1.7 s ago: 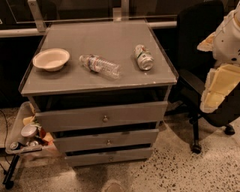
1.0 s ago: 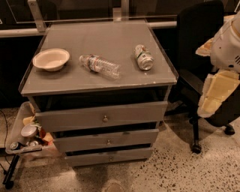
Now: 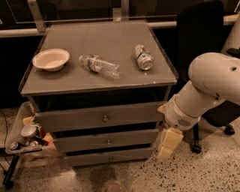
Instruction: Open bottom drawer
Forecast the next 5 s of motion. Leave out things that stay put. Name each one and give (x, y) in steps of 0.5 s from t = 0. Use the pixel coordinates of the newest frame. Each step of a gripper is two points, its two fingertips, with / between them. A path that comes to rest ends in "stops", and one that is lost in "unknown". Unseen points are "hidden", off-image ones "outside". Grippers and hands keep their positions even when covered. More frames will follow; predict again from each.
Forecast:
robot gripper with yellow fingers: (158, 109)/(162, 159) (154, 117)/(157, 165) (143, 133)/(144, 178) (131, 149)/(130, 189) (129, 154)/(127, 190) (127, 157)/(126, 190) (125, 160)/(123, 190) (125, 164)/(123, 190) (126, 162)/(123, 190) (127, 157)/(124, 186) (129, 152)/(125, 182)

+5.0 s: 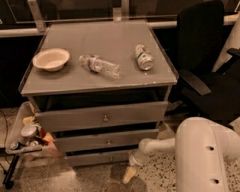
robot gripper with yellow fingers: (129, 152)/(125, 182) (129, 152)/(125, 181) (130, 152)/(126, 180) (131, 149)/(127, 178) (132, 148)/(127, 176) (132, 147)/(127, 175) (131, 148)/(127, 176) (131, 148)/(126, 177) (132, 149)/(126, 179) (132, 150)/(127, 181) (132, 152)/(127, 182)

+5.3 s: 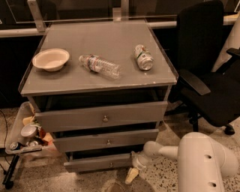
gray wooden drawer: (109, 160) (109, 160) (109, 161) (109, 163) (109, 165) (109, 165) (109, 165) (109, 165) (109, 165) (109, 165) (109, 167)
robot gripper with yellow fingers: (132, 152)/(127, 183) (132, 154)/(127, 185) (133, 155)/(127, 186) (133, 158)/(128, 189) (134, 161)/(129, 190) (135, 161)/(129, 190) (137, 160)/(129, 190) (136, 160)/(129, 190) (134, 158)/(129, 186) (134, 160)/(128, 183) (133, 163)/(130, 179)

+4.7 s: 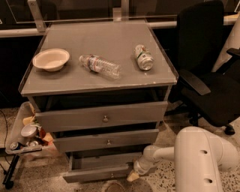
gray wooden drawer: (109, 165) (109, 168) (109, 168) (109, 169) (110, 170) (110, 171) (110, 171) (110, 172) (110, 175) (111, 177) (111, 178)
robot gripper with yellow fingers: (134, 160)/(129, 180) (133, 164)/(130, 179) (133, 166)/(130, 179) (133, 168)/(130, 181) (133, 170)/(131, 183) (134, 172)/(131, 184) (134, 172)/(131, 185) (134, 176)/(132, 189) (135, 180)/(133, 190) (136, 185)/(135, 190) (136, 187)/(135, 190)

